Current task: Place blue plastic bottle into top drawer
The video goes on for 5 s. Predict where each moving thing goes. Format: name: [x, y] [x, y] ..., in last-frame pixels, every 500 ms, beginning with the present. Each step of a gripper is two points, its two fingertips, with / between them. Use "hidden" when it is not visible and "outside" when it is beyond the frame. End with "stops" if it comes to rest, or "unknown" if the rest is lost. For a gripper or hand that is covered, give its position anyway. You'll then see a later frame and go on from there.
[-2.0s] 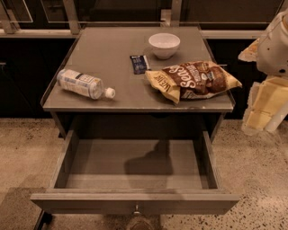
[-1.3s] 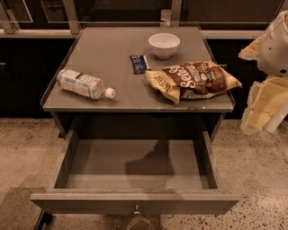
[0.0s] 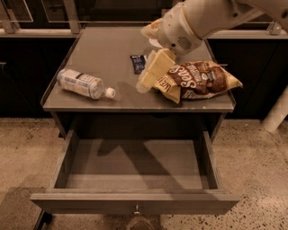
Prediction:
robot gripper: [142, 89]/[143, 31] [124, 85]/[125, 31] [123, 89]/[130, 37] [120, 91]/[135, 44] [114, 87]/[132, 45] [101, 86]/[119, 48] [90, 88]/[108, 52] [86, 89]/[105, 51] [84, 92]/[103, 52] [84, 95]/[104, 55] [86, 98]/[107, 59]

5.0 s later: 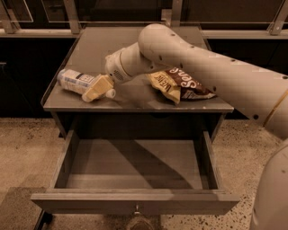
blue plastic bottle: [84, 84] [84, 84] [83, 83] [81, 82] [79, 82] [78, 86] [69, 94] [69, 119] [80, 124] [100, 131] [117, 140]
robot gripper: [86, 98]/[107, 59] [88, 99]/[107, 63] [88, 93]/[100, 70] [89, 89]/[95, 74] [88, 89]/[94, 74] [87, 95]/[96, 77] [77, 109]/[92, 86] [75, 136]/[92, 112] [86, 142]/[103, 119] [105, 148]/[121, 128] [120, 156]/[137, 139]

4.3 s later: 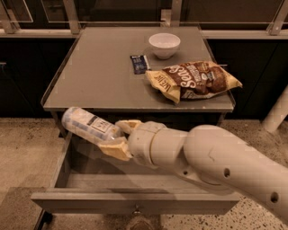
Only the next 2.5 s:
blue plastic bottle: [94, 128] [111, 137] [129, 146] [144, 154] [151, 157] [151, 157]
robot gripper: [99, 145]/[116, 124] [115, 154]/[132, 136] [130, 162]/[148, 147] [144, 169]/[162, 157] [150, 171]/[167, 162] [150, 171]/[167, 161]

